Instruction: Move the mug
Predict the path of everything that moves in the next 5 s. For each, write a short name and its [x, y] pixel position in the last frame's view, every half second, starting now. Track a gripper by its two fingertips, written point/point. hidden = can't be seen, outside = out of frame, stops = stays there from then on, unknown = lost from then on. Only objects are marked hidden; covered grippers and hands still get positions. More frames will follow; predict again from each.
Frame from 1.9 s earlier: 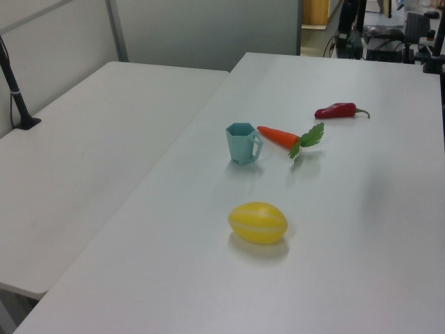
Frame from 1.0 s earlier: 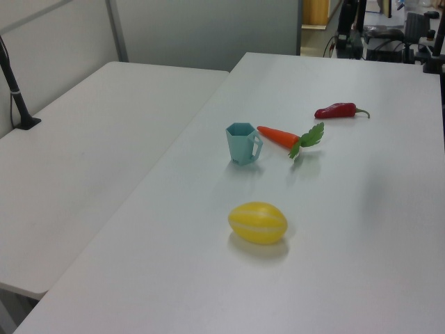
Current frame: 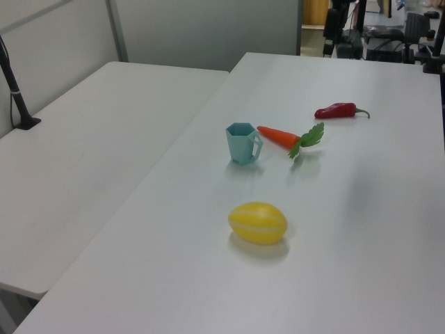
teal hexagonal mug: [243, 143] [243, 143] [243, 143] [243, 143] [243, 143] [243, 143] [243, 143] [243, 143] [240, 143] [238, 143] [237, 128]
gripper: [335, 44]/[327, 54] [324, 48]/[309, 57] [308, 58]/[293, 67] [285, 79]/[269, 89] [272, 105]/[255, 116] [266, 127]/[249, 140] [265, 139]/[251, 152] [261, 146]/[252, 155] [257, 151]/[253, 154] [257, 151]/[253, 155] [254, 143]/[250, 146]

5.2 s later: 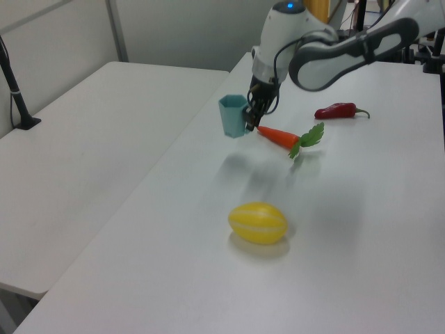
teal hexagonal mug: [236, 115] [260, 75] [308, 81] [347, 116] [352, 129] [347, 137] [342, 140] [343, 141] stops
gripper: [254, 126]/[250, 129] [278, 85]/[274, 88] [329, 82]/[327, 86] [371, 113]/[371, 117] [375, 127]/[375, 130] [367, 137]/[367, 141] [362, 142]/[361, 146] [363, 144]/[363, 152] [366, 138]/[364, 154] [361, 107]/[357, 121] [359, 56]/[352, 69]

